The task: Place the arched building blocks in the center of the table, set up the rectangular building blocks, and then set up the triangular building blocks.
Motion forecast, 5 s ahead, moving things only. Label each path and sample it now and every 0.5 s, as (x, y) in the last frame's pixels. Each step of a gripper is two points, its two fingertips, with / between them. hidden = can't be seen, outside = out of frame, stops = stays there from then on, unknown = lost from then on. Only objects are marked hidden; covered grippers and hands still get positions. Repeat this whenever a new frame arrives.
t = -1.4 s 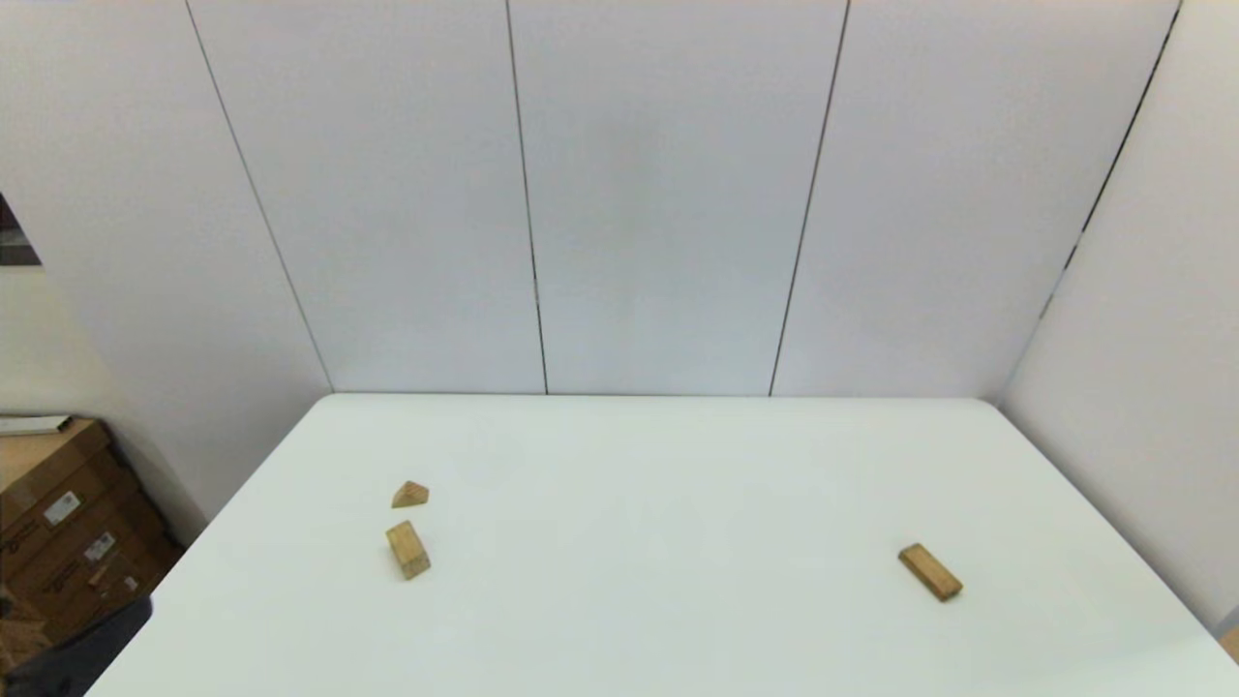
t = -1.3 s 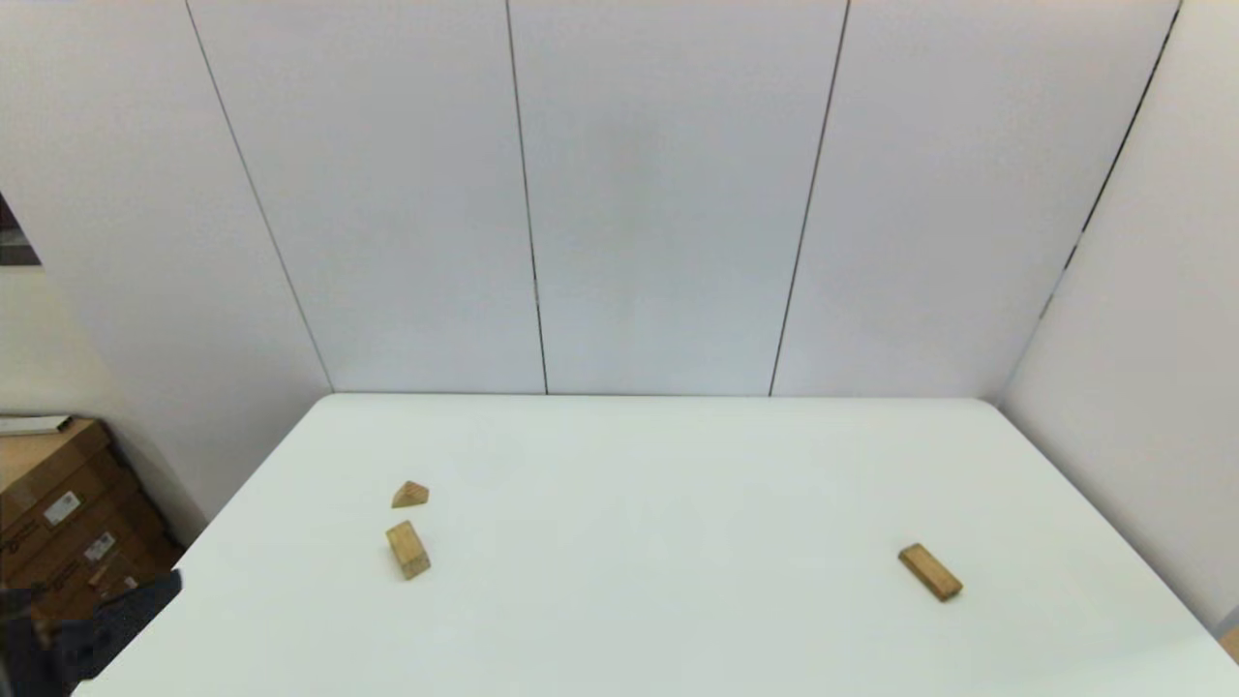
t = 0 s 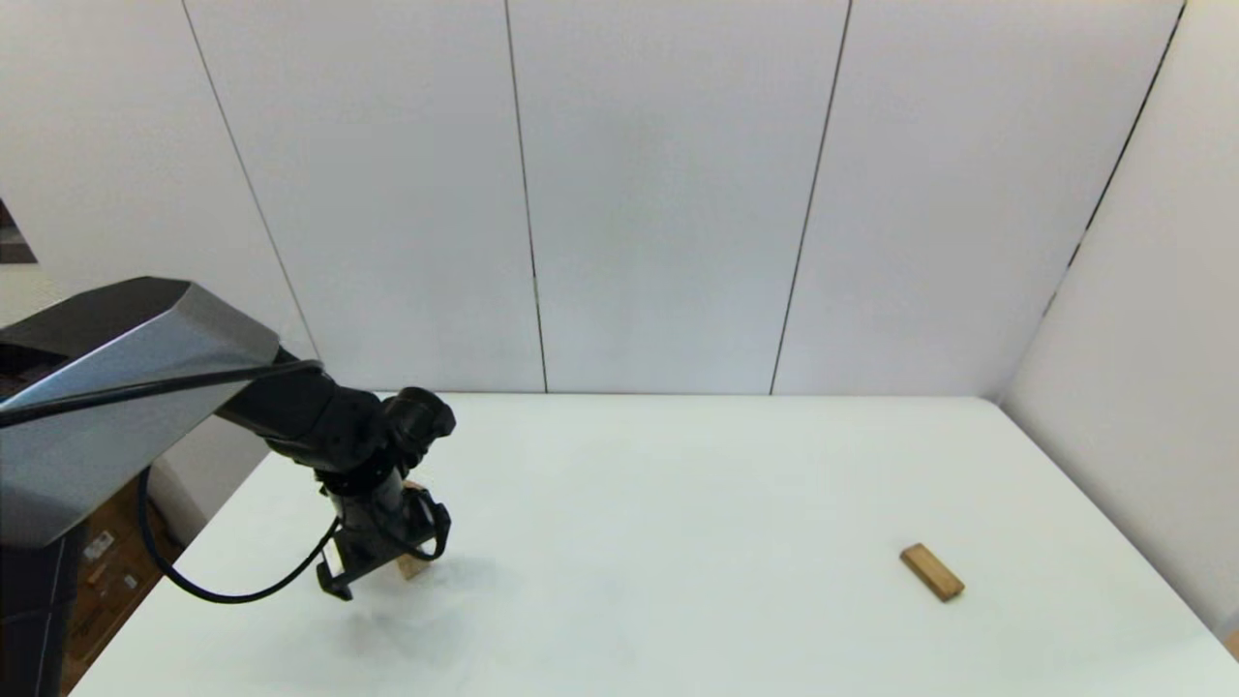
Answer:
thick wooden arch block: (407, 550) (407, 550) (406, 551) (417, 543) (475, 533) (581, 559) (619, 608) (645, 660) (652, 683) stops
robot's left gripper: (352, 589)/(434, 545) (365, 569)/(440, 527) (377, 561)/(430, 533) (396, 549)/(415, 538) (481, 511)/(502, 507) (574, 543)/(589, 559) (617, 592)/(622, 617) (650, 640)/(653, 667) (652, 666)/(655, 693) stops

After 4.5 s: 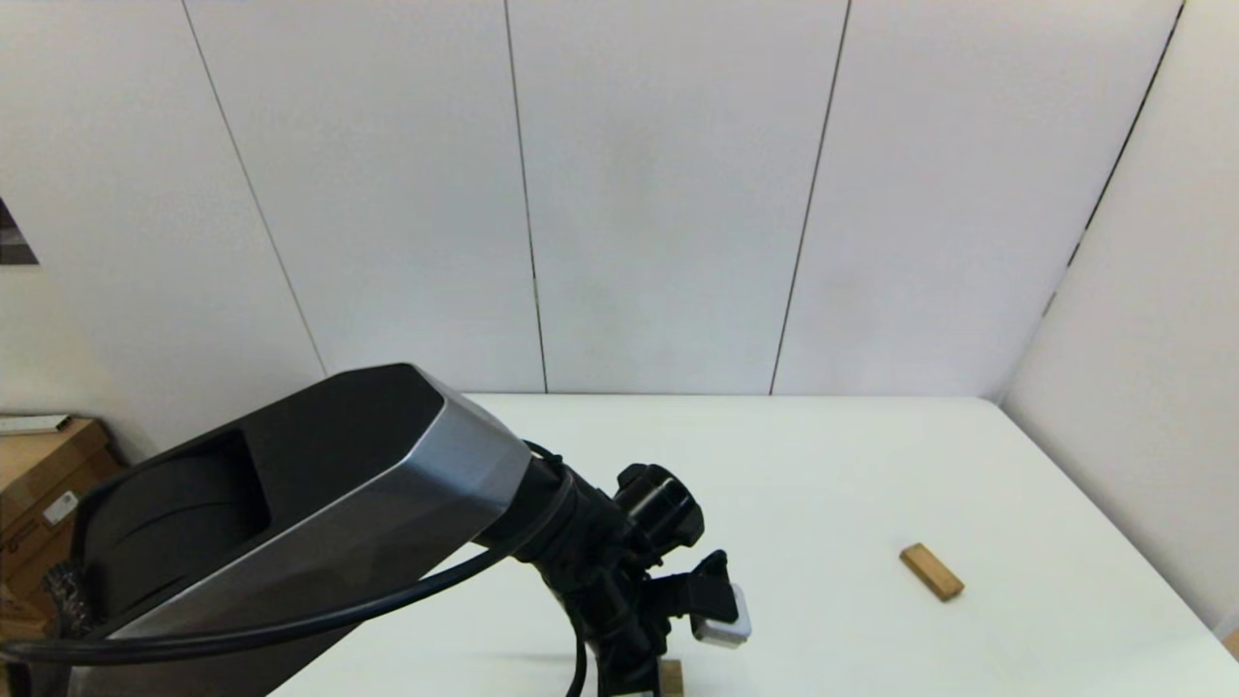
robot's left gripper: (653, 666)/(656, 694) (659, 665)/(662, 692) (657, 651)/outside (676, 558)/(691, 641) (606, 333)/(656, 410) (167, 104)/(291, 188) outside outside outside outside outside
robot's right gripper: outside outside outside outside outside outside outside outside outside outside (1230, 665)/outside

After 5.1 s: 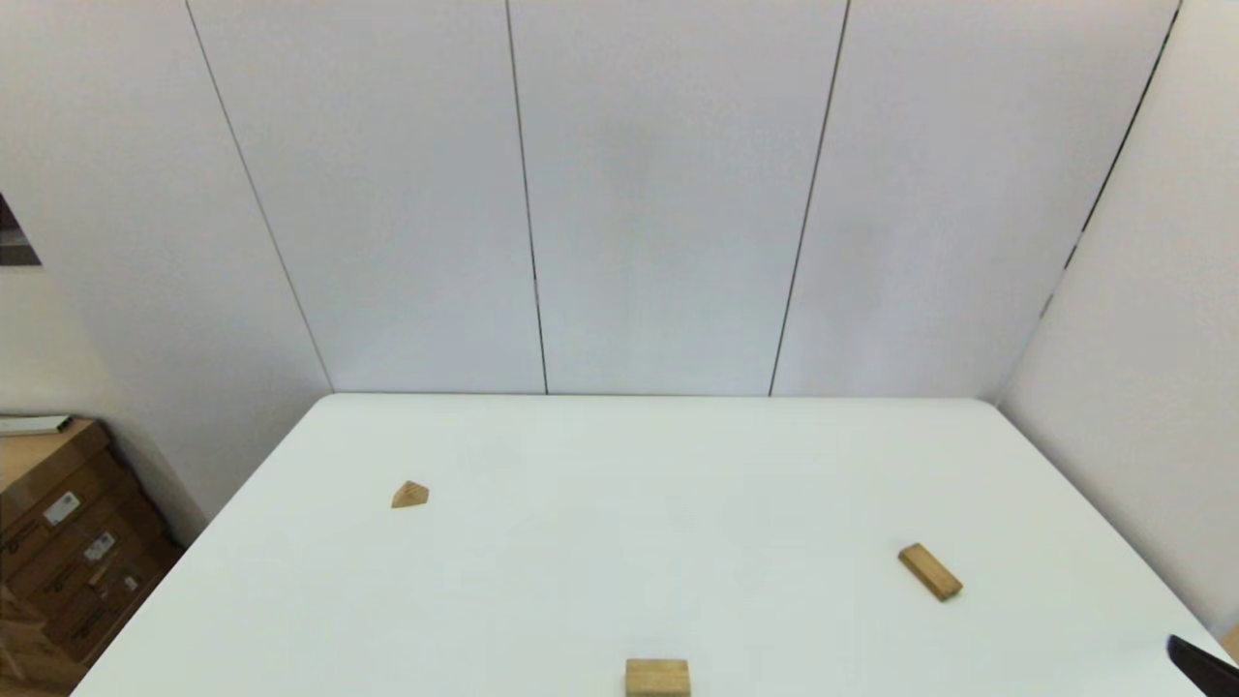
flat rectangular wooden block: (931, 571) (931, 571) (931, 571) (931, 571) (931, 571) (931, 571) (931, 571) (927, 571) (897, 568) (791, 607) (704, 683)
robot's right gripper: (1191, 648)/outside (975, 566)/(1072, 561) (935, 563)/(1015, 554) (926, 588)/(995, 565) (906, 595)/(972, 570) (899, 591)/(964, 566) (901, 584)/(953, 564) (920, 577)/(934, 572) (908, 558)/(922, 551) (789, 611)/(798, 591) outside/(715, 671)

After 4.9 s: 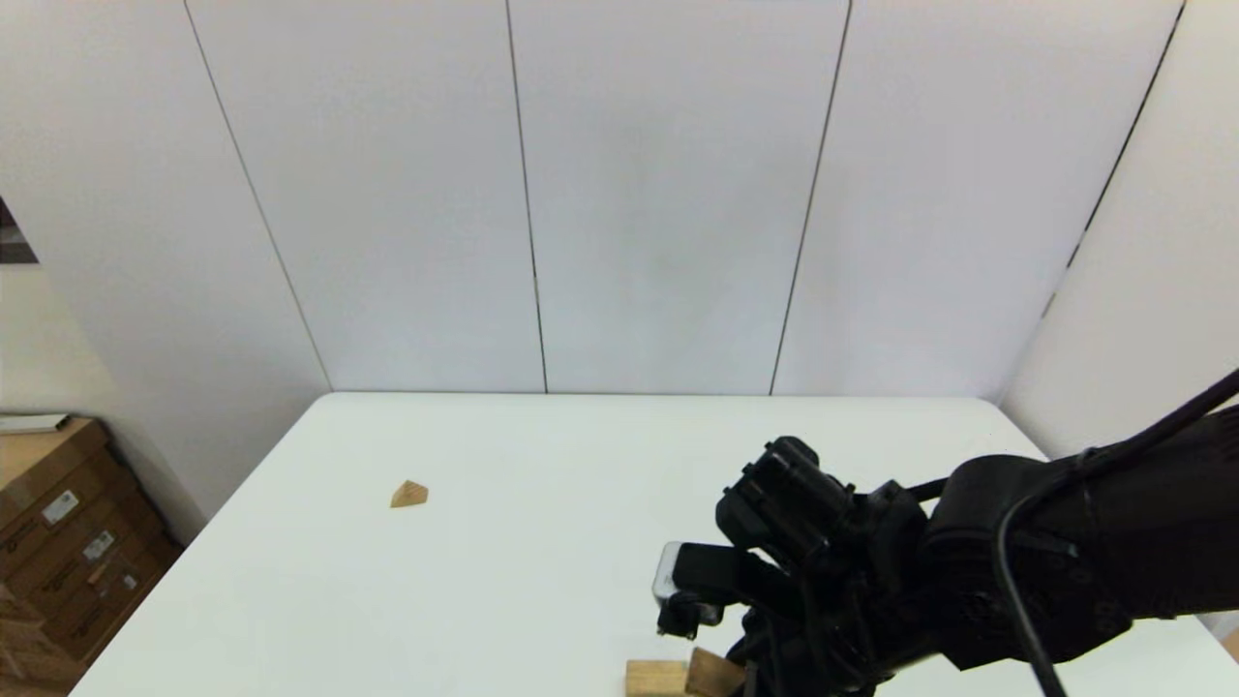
flat rectangular wooden block: (724, 683) (654, 682) stops
robot's right gripper: (729, 694)/(734, 666) (652, 689)/(656, 662) outside/(657, 675) (651, 689)/(652, 663) stops

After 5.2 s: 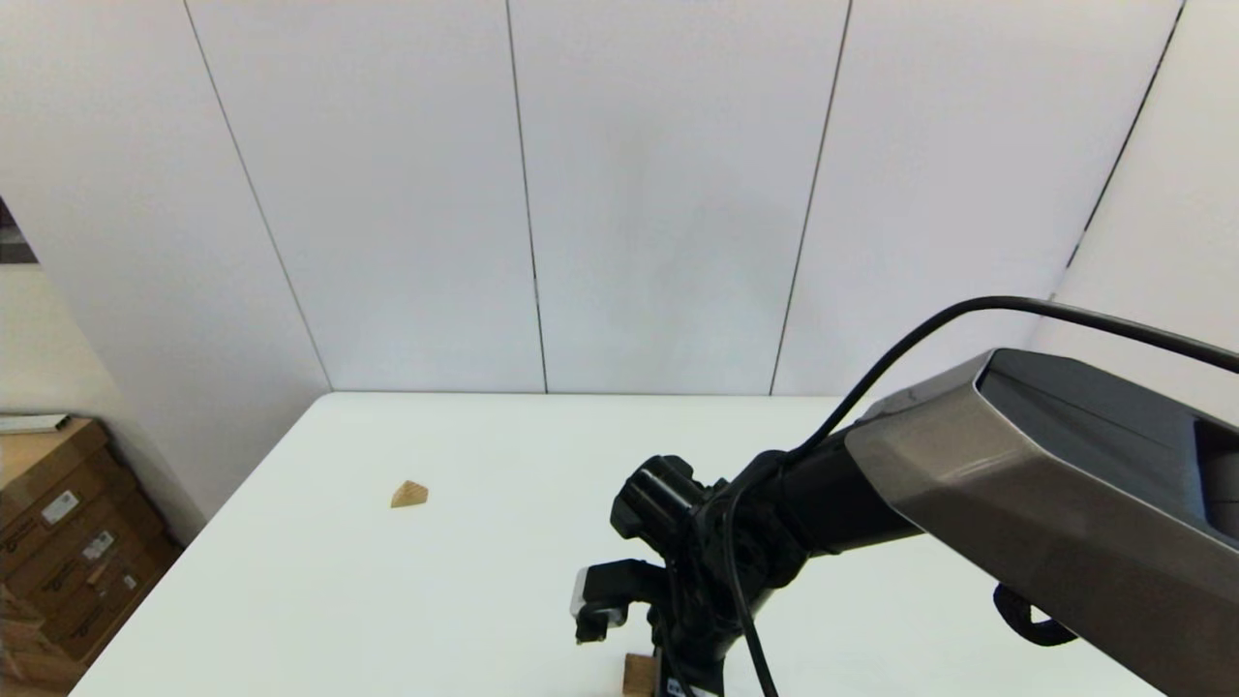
robot's right gripper: (657, 687)/(658, 662) (654, 684)/(655, 660) (653, 682)/(654, 658) (654, 679)/(655, 655) (652, 678)/(654, 654) (648, 695)/(653, 637) (645, 676)/(655, 590) (747, 465)/(791, 379) outside outside outside

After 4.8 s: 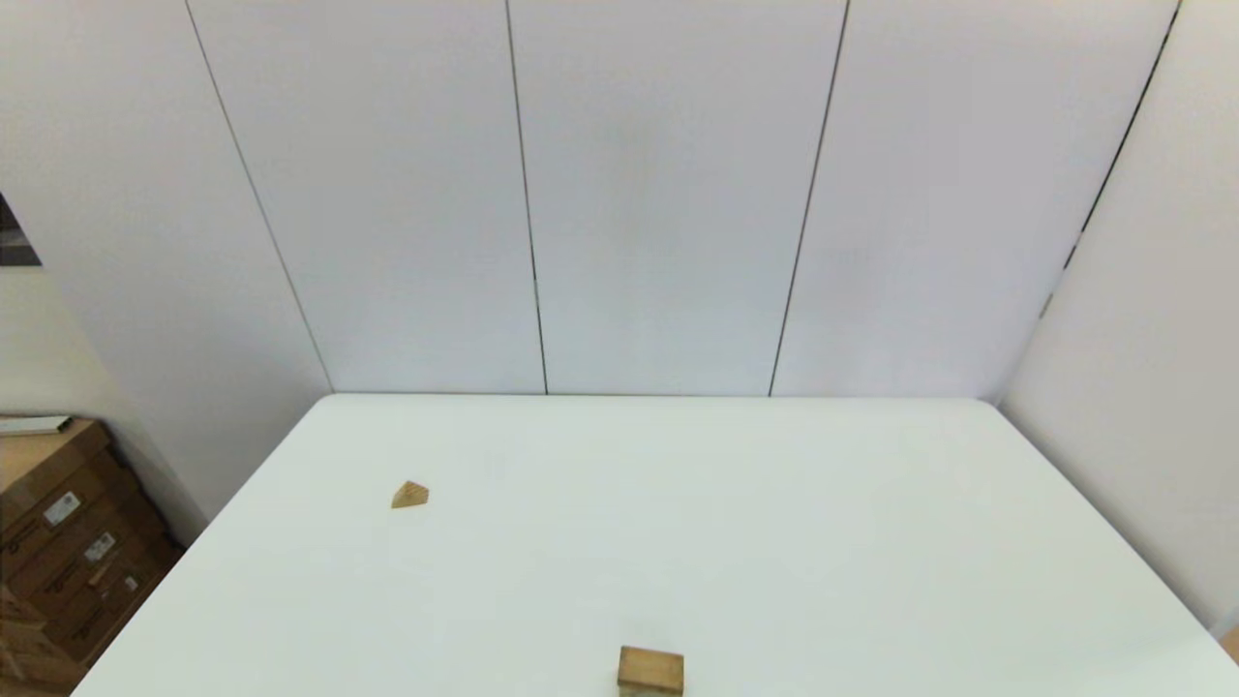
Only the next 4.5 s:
robot's left gripper: outside outside outside outside/(60, 673) (157, 454)/(271, 441) (299, 438)/(373, 436) (342, 463)/(396, 485) (342, 451)/(385, 487) (341, 459)/(370, 506) (367, 463)/(386, 516)

